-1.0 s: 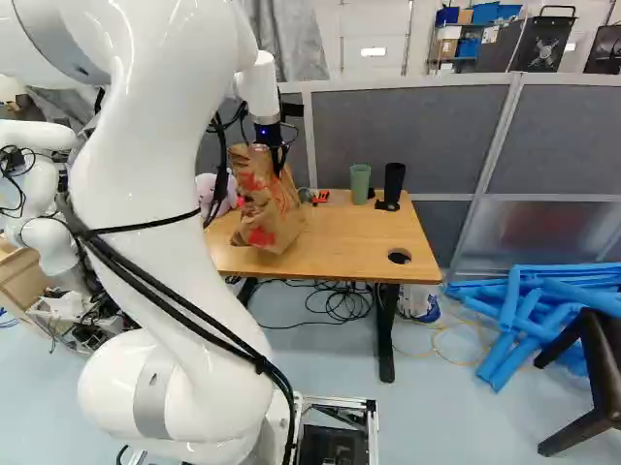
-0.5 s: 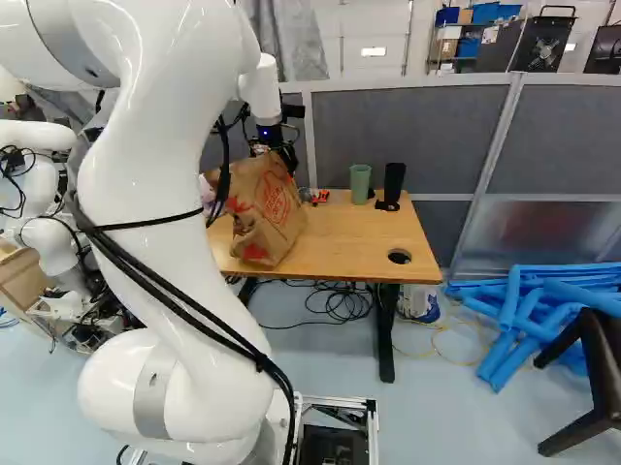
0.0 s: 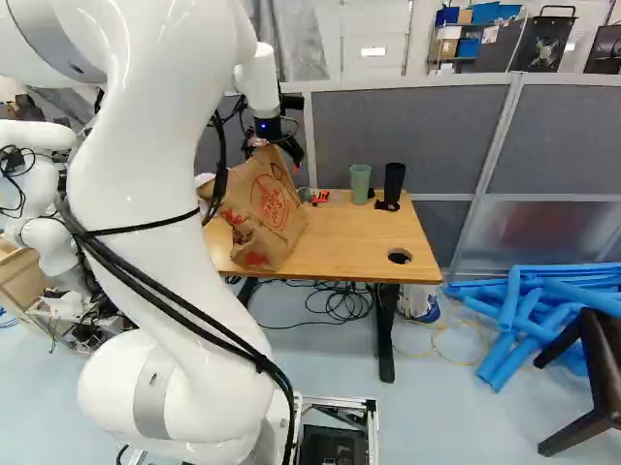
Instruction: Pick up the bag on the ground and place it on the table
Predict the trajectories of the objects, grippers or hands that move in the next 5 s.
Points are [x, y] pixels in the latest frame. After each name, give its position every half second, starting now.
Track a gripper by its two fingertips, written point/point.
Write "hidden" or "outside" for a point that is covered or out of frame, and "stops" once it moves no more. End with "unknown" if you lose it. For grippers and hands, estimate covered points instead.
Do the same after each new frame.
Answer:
brown paper bag: [260, 209] [260, 209] [260, 208] [261, 207] [261, 206] [267, 199] [276, 187] [282, 179] [286, 174] stops
robot's right gripper: [255, 171]/[292, 176] [253, 161]/[291, 166] [251, 150]/[290, 155] [248, 139]/[288, 144] [248, 137]/[288, 142] [248, 137]/[288, 142] [248, 137]/[288, 142] [248, 137]/[288, 142] [247, 137]/[288, 142] [249, 139]/[289, 144] [252, 144]/[292, 149]

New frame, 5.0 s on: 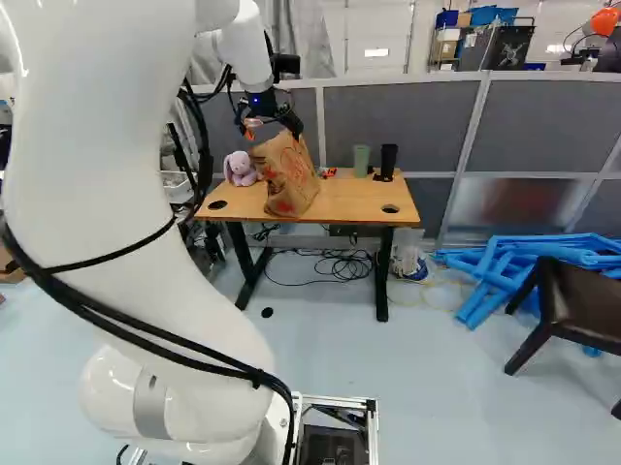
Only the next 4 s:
robot's right gripper: [252, 144]/[292, 149] [258, 153]/[297, 157] [264, 166]/[302, 169] [268, 182]/[307, 184] [269, 197]/[309, 198] [267, 210]/[309, 210] [265, 218]/[308, 219] [264, 223]/[307, 223] [264, 223]/[307, 224]

